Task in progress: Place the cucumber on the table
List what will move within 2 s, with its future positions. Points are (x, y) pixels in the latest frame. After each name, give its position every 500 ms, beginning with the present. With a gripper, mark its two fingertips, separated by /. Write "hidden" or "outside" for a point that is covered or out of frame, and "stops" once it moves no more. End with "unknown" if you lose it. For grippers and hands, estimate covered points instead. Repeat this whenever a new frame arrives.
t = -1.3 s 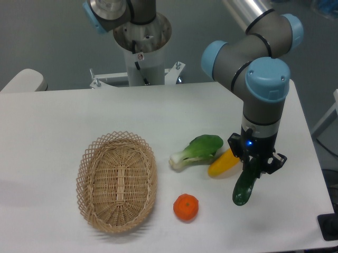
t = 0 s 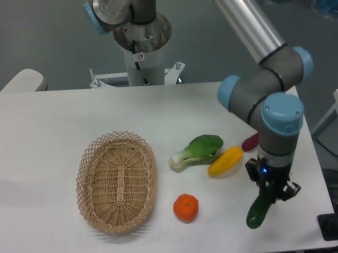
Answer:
dark green cucumber: (262, 207) (257, 210) (252, 212) stops
black robot gripper: (261, 193)/(274, 201) (255, 197)/(270, 207) (249, 201)/(266, 212) (243, 180)/(261, 195) (237, 160)/(256, 177)

